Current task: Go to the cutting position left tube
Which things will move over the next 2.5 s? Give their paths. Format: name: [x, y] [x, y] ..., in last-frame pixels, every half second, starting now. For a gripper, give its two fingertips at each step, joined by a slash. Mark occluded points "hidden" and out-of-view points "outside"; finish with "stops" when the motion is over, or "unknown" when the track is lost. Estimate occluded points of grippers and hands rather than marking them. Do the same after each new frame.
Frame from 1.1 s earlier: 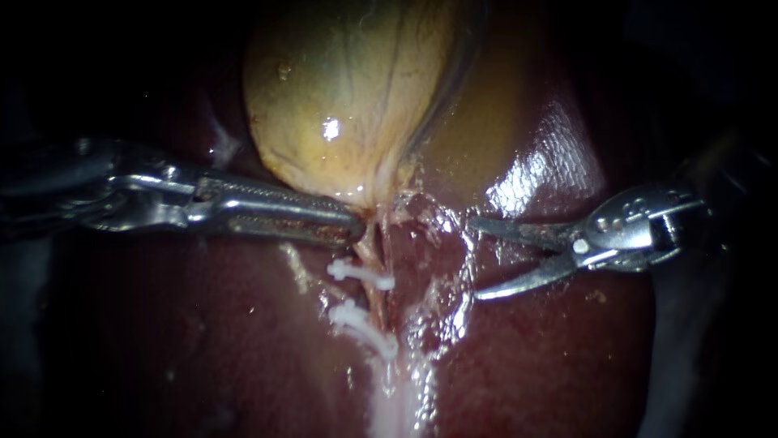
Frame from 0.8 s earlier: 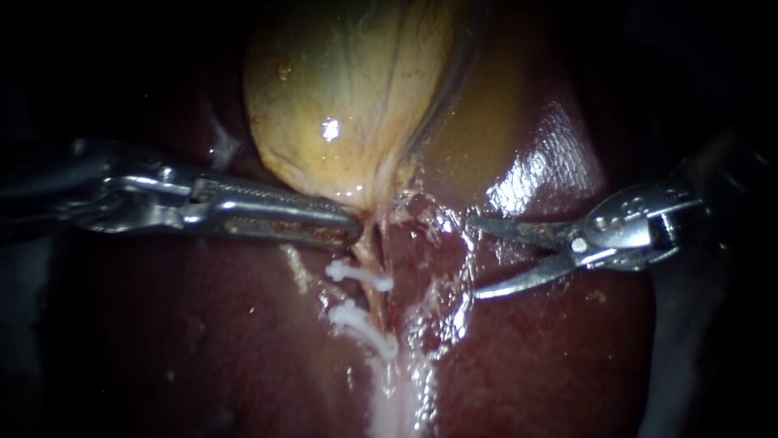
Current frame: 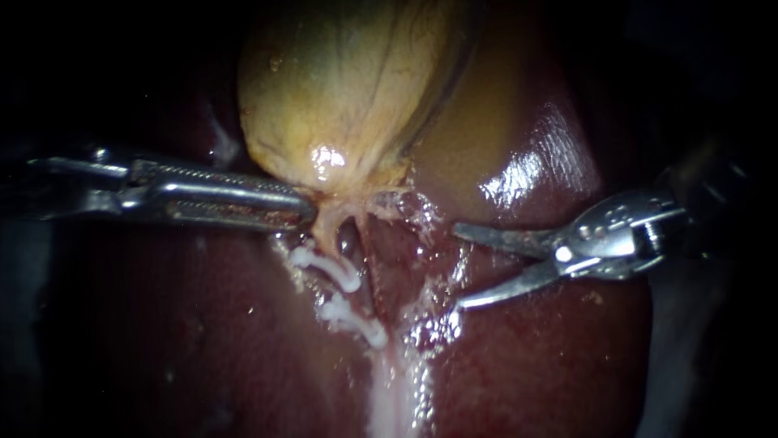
right gripper: [453, 229]/[457, 303] [389, 268]/[389, 339] [363, 274]/[361, 343] [343, 285]/[319, 344] [311, 289]/[285, 328] [273, 304]/[261, 313]

